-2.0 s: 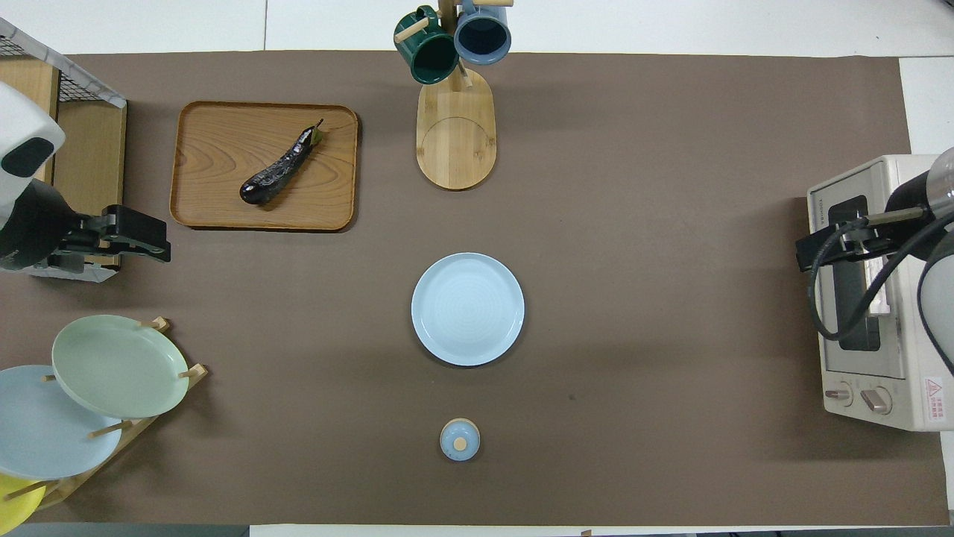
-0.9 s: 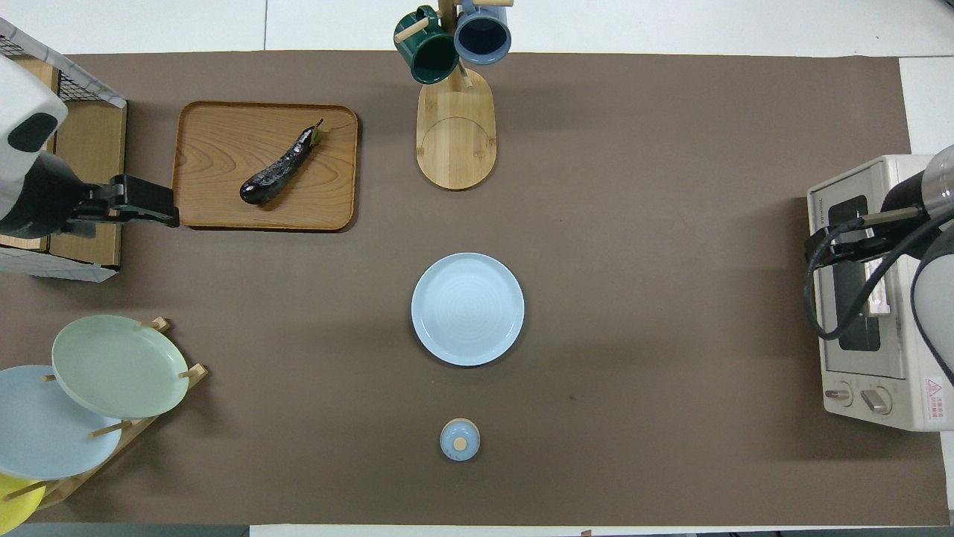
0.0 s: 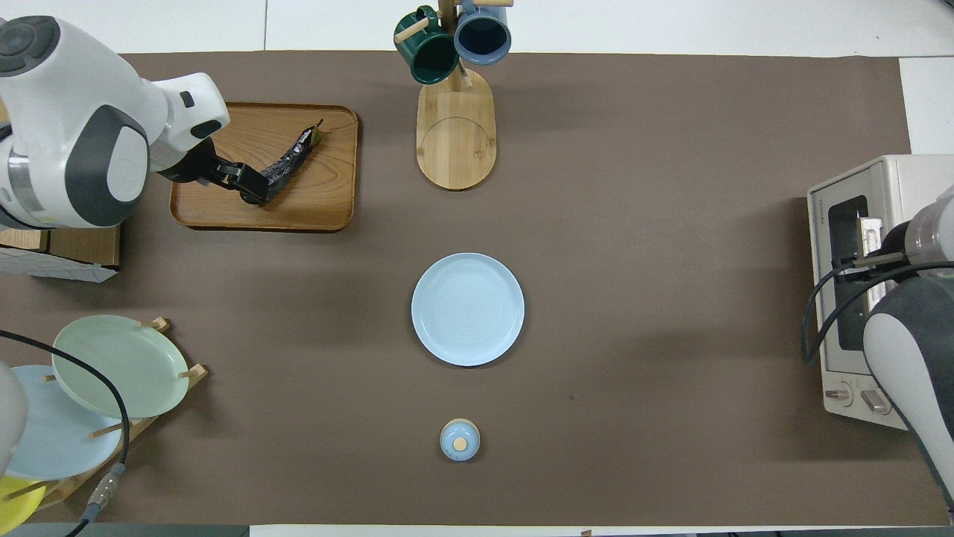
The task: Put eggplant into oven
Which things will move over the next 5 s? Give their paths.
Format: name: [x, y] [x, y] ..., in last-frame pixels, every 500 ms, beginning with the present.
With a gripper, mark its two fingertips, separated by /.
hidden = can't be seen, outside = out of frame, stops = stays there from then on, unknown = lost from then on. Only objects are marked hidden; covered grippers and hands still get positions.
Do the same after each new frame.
dark purple eggplant: [280, 167] [280, 167] [280, 167] [278, 165] [271, 160] [330, 213] [409, 269] [436, 286] [439, 286] [441, 285] [460, 294]
toaster oven door with glass window: [856, 273] [856, 273] [856, 273] [856, 273] [854, 273] [845, 273] [808, 274] [782, 277] [776, 279] stops
robot's left gripper: [258, 193]/[206, 179] [278, 188]/[232, 169] [287, 190]/[244, 169] [279, 192]/[253, 179] [271, 182]/[250, 174] [336, 237]/[309, 233] [447, 299]/[422, 298] [452, 313]/[427, 312] [460, 309]/[436, 309] [461, 308]/[438, 308] [478, 313]/[432, 313]
robot's right gripper: [857, 272]/[856, 272] [866, 283]/[866, 283] [868, 277]/[867, 277] [875, 278]/[875, 278] [876, 280]/[875, 280] [858, 281]/[857, 281] [777, 281]/[776, 281] [728, 280]/[727, 280] [712, 282]/[711, 282] [676, 277]/[676, 277] [665, 280]/[647, 281]

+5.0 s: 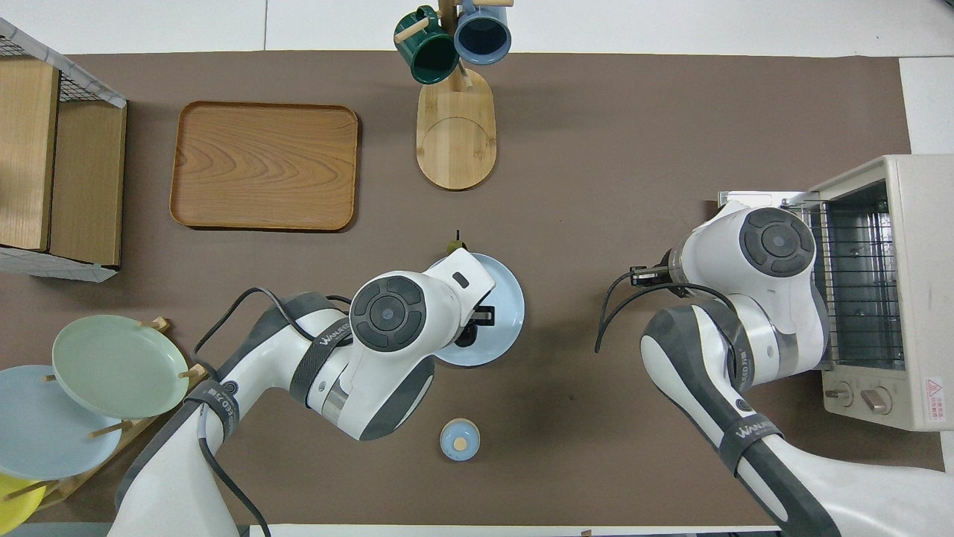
dark purple eggplant: [461, 294] [447, 295] [446, 295] [450, 294] [454, 292] [456, 292] [452, 294] [486, 290] [629, 262] [782, 239] [839, 224]
light blue plate: [468, 309] [468, 309] [468, 309] [468, 309] [468, 309] [468, 309] [466, 310] [496, 305] [641, 285] [789, 262] [835, 260]
robot's left gripper: [477, 313]/[434, 313] [409, 254]/[352, 259] [235, 191]/[170, 200] [190, 233]/[115, 241] [181, 247]/[102, 251] [159, 248]/[77, 254] stops
robot's right gripper: [665, 280]/[648, 281] [644, 286]/[621, 289] [560, 298]/[503, 311] [431, 325]/[373, 336] [420, 318]/[382, 326] [423, 324]/[397, 331] [423, 329]/[411, 332] [449, 329]/[448, 330] [558, 302]/[556, 303] [744, 281]/[743, 282] [799, 290]/[797, 290]

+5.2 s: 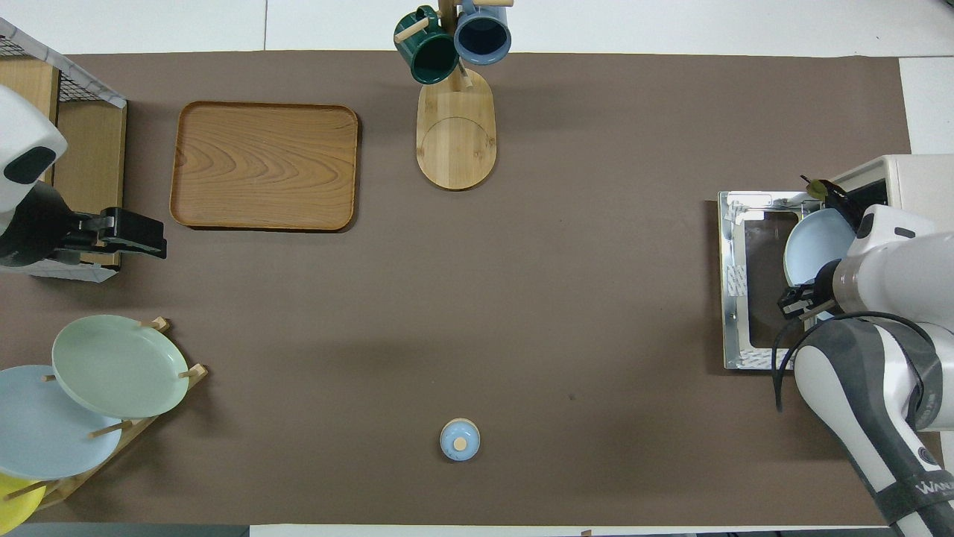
toaster oven door with glass window: [774, 280] [774, 280] [774, 280] [774, 280] [774, 280] [774, 280] [774, 280] [778, 278] [810, 275] [845, 273] [856, 273]
robot's right gripper: [795, 292]/[792, 293] [796, 285]/[775, 296] [718, 280]/[718, 280] [700, 282]/[700, 282] [697, 286]/[696, 286] [700, 288]/[700, 288] [709, 288]/[709, 288] [714, 286]/[713, 286] [751, 271]/[751, 271] [834, 257]/[833, 257] [869, 253]/[869, 254]

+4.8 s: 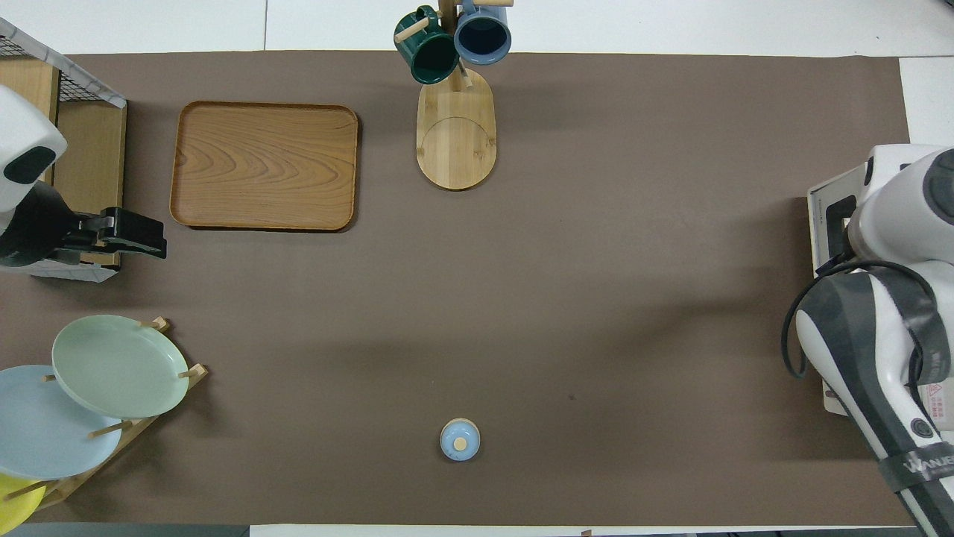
robot's right gripper: [851, 255]/[851, 256] [883, 227]/[883, 228] [818, 238]/[817, 239] [834, 235]/[788, 250] [867, 221]/[788, 243] [882, 225]/[801, 247] [879, 229]/[799, 250] [893, 227]/[811, 246] [901, 231]/[817, 245] [897, 231]/[814, 245] [907, 231]/[823, 245]

